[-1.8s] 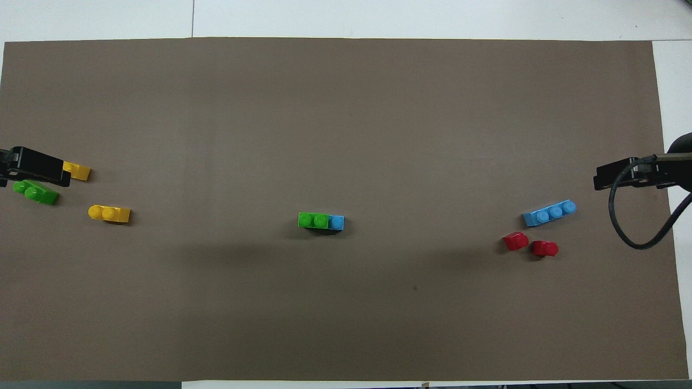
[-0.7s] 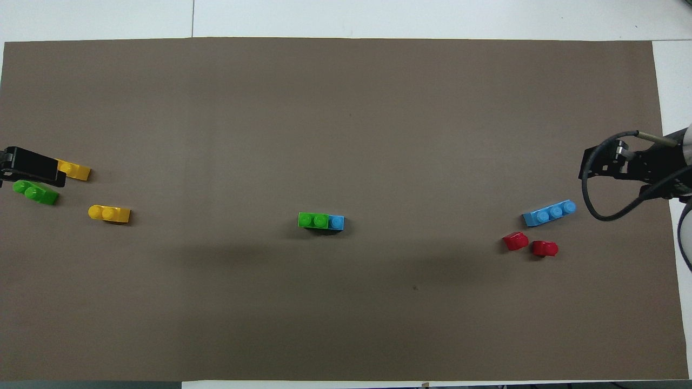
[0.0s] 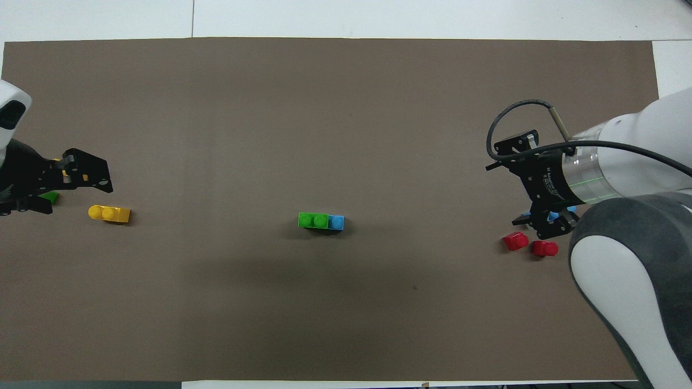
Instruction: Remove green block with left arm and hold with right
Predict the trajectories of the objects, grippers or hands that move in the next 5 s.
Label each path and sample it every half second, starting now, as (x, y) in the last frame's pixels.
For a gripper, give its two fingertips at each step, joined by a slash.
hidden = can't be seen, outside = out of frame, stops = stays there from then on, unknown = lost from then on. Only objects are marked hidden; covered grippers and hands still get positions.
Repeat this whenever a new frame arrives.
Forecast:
green block: (314, 220) (314, 220) (314, 220) (314, 220) (314, 220) (314, 220) (314, 220) (314, 220) (313, 221) (312, 222) (297, 211)
robot's left gripper: (104, 185)/(47, 205) (170, 179)/(130, 219) (218, 192)/(199, 241) (258, 194)/(254, 241) (282, 187)/(284, 230) (292, 197)/(299, 238) (301, 206)/(309, 245) (305, 209)/(312, 247) (305, 210)/(312, 245) (306, 214)/(309, 230) (298, 206)/(301, 222)
robot's right gripper: (516, 218)/(491, 169) (450, 222)/(437, 175) (393, 223)/(388, 179) (367, 238)/(365, 197) (352, 243)/(352, 203) (343, 244)/(342, 206) (342, 242)/(341, 205) (339, 231)/(339, 215) stops

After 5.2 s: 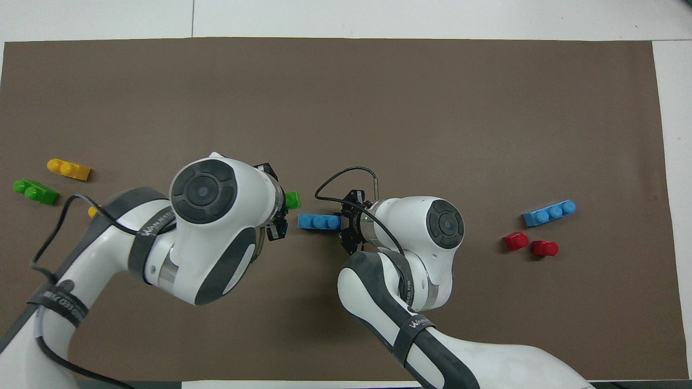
green block: (283, 200) (219, 177) (134, 166) (114, 164) (113, 160) (122, 155) stops
long blue block: (320, 221) (329, 205) (444, 168) (488, 171) (504, 174) stops
robot's left gripper: (277, 193)/(280, 209) (211, 169)/(213, 186) (131, 155)/(129, 172) (106, 150)/(101, 166) (113, 152)/(106, 166) (121, 144)/(115, 157) (125, 145)/(117, 157) (130, 139)/(112, 164) (121, 123)/(97, 155) (91, 139)/(50, 165) (77, 169)/(22, 180)
robot's right gripper: (337, 229)/(337, 215) (347, 213)/(346, 198) (460, 174)/(457, 158) (517, 179)/(514, 164) (519, 179)/(516, 165) (519, 190)/(513, 166) (542, 191)/(529, 151) (605, 191)/(575, 148) (656, 184)/(599, 170) (672, 164)/(610, 165) (672, 162)/(610, 164)

